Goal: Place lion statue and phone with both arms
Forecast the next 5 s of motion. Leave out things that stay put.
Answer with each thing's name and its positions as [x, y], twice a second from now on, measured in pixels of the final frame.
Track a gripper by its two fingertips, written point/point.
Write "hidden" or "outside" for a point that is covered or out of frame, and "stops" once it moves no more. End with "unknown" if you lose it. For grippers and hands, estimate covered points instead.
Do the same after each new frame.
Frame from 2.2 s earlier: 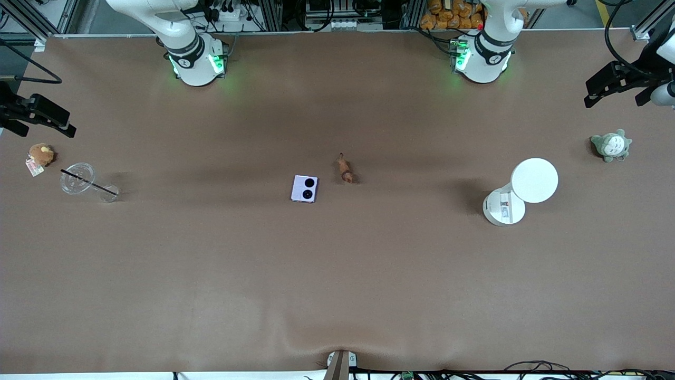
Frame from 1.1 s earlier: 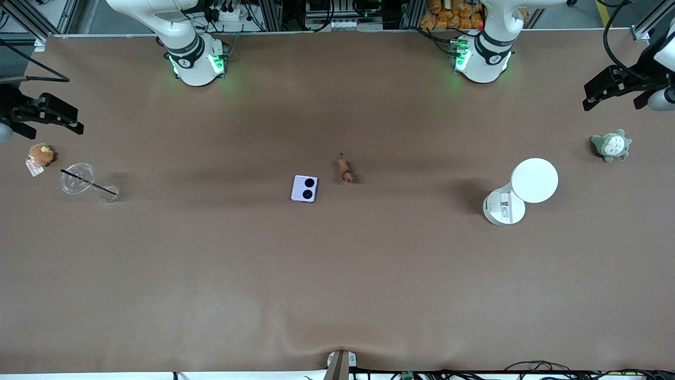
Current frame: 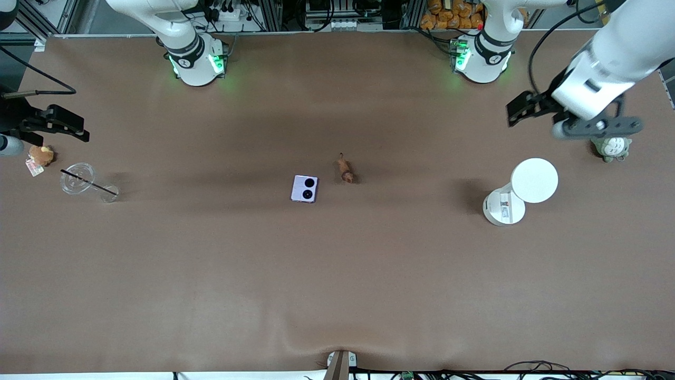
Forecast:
robot's left gripper: [513, 123]/[554, 122] [438, 154]/[474, 149] [372, 167]/[403, 157] [336, 177]/[361, 164] [335, 182]/[353, 171] [343, 184]/[352, 179] [397, 199]/[408, 196] [454, 214]/[466, 213] [458, 210]/[470, 211] stops
robot's right gripper: [44, 142]/[87, 137] [43, 142]/[86, 138] [47, 147]/[89, 143] [49, 150]/[90, 146] [48, 151]/[89, 148] [66, 156]/[105, 152] [121, 164]/[158, 156] [204, 169]/[236, 164] [251, 188]/[280, 184] [286, 194]/[312, 193] [285, 193]/[311, 194]

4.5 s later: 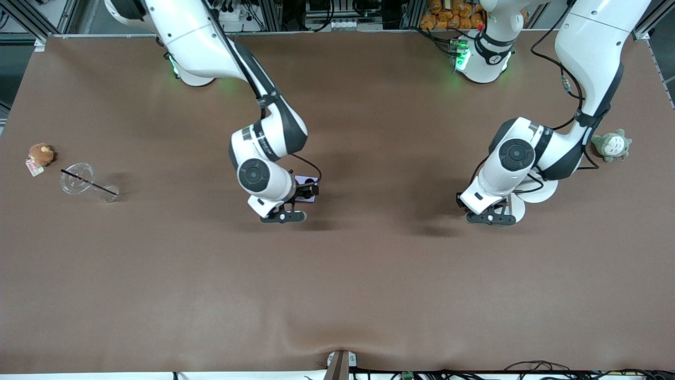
lavender flip phone: [305, 189] [305, 189] [305, 189] [304, 189] [303, 189] [280, 189] [231, 188] [183, 187] [137, 193] [144, 197] [145, 197]
robot's left gripper: [466, 210]/[477, 211] [463, 211]/[474, 212] [459, 212]/[470, 213] [459, 212]/[470, 213] [451, 212]/[479, 214] [459, 215]/[490, 218] [461, 203]/[498, 204] [480, 184]/[522, 181] [509, 162]/[554, 159] [584, 112]/[629, 108] [581, 101]/[624, 98]
robot's right gripper: [284, 195]/[311, 193] [285, 193]/[311, 194] [285, 194]/[311, 195] [287, 193]/[313, 194] [292, 191]/[317, 192] [291, 191]/[313, 193] [254, 183]/[278, 186] [175, 187]/[201, 190] [127, 196]/[150, 196] [133, 200]/[155, 201] [133, 199]/[156, 200]

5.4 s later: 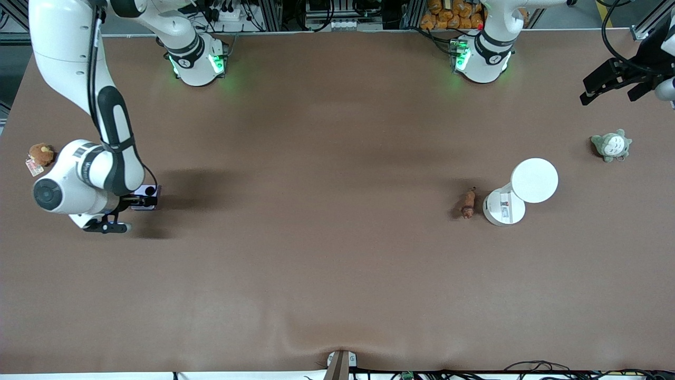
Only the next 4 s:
robot's right gripper: [128, 201]/[155, 201] [92, 203]/[120, 203] [46, 204]/[81, 203] [28, 203]/[66, 201] [20, 187]/[59, 184] [7, 155]/[47, 148] [21, 132]/[61, 127] [21, 127]/[66, 120] [21, 128]/[67, 120]

